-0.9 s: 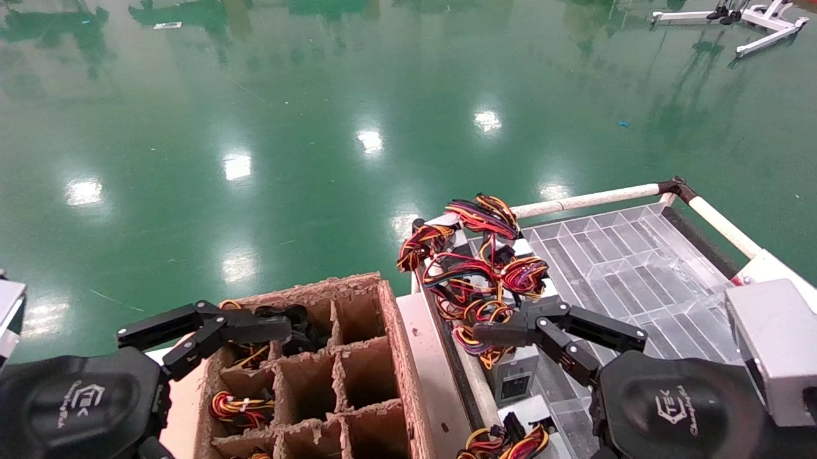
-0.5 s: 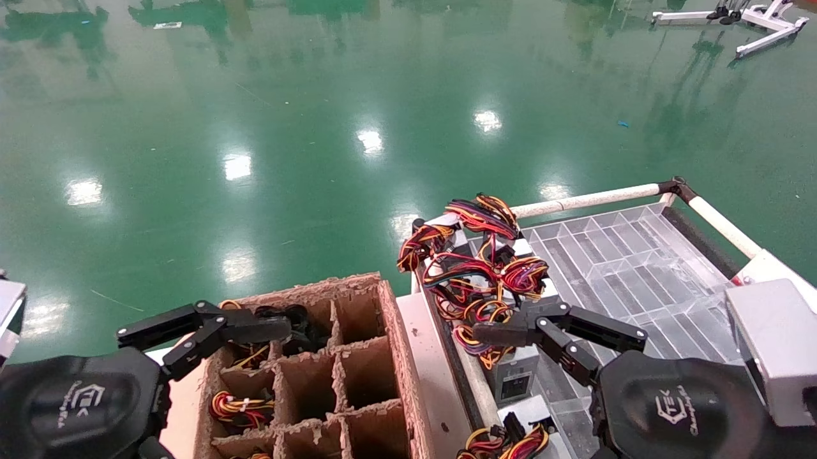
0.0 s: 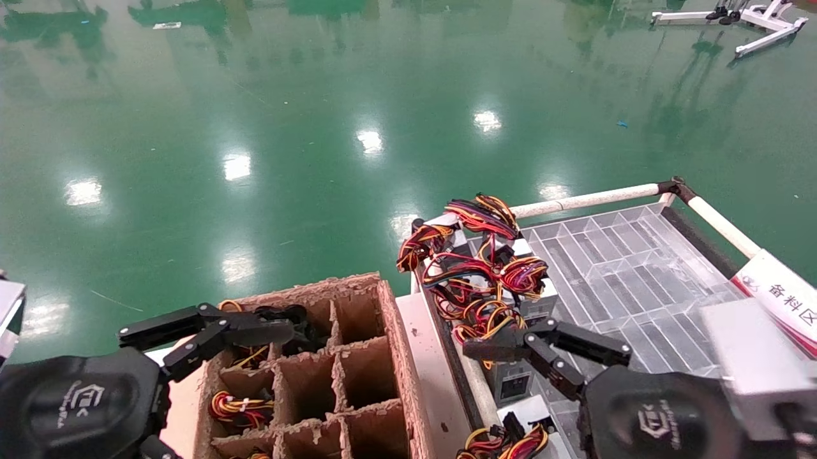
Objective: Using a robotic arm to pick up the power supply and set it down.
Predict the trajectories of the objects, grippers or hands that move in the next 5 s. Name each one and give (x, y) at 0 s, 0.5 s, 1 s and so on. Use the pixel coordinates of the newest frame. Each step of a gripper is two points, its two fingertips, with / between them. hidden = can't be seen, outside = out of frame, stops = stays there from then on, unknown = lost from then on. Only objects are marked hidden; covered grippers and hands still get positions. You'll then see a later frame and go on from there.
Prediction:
grey power supply with coloured cables: hidden hidden hidden hidden hidden hidden hidden (340, 446) (459, 343) (578, 240) (584, 299)
left gripper: (294, 329)/(285, 458) (308, 342)/(313, 441) (314, 371)/(315, 407) (314, 385)/(314, 395) (314, 381)/(314, 398) (313, 361)/(317, 414) (304, 338)/(306, 451) (291, 328)/(278, 458) stops
right gripper: (463, 348)/(474, 458) (405, 431)/(415, 458) (334, 458)/(351, 458) outside outside outside (325, 458)/(327, 458) (338, 358)/(336, 377) (472, 229)/(469, 245) (605, 100)/(601, 112) (599, 175)/(596, 185)

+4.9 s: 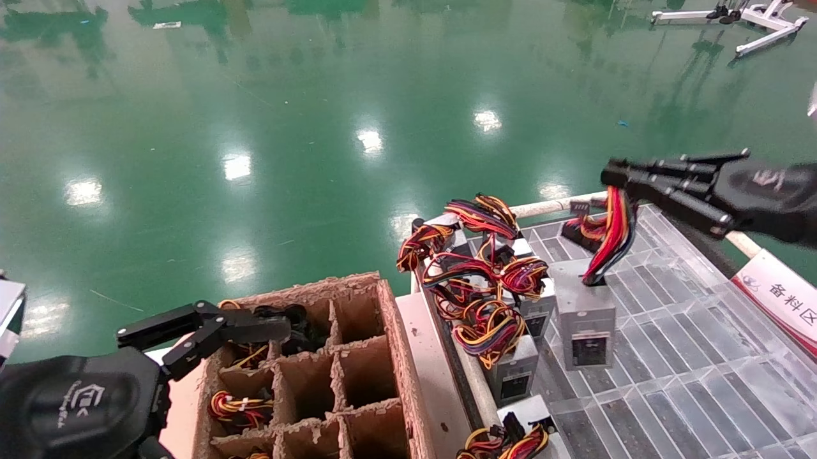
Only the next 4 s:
grey power supply with coloured cables: (588, 295) (565, 318) (549, 323) (549, 320) (555, 334) (563, 341) (568, 346) stops
right gripper: (605, 167)/(601, 177) (577, 205)/(574, 215) (560, 222)/(557, 231) (570, 229)/(566, 238) (589, 251)/(585, 260) (600, 261)/(596, 271) (599, 266)/(593, 284) (580, 265)/(568, 302) (561, 263)/(543, 319)

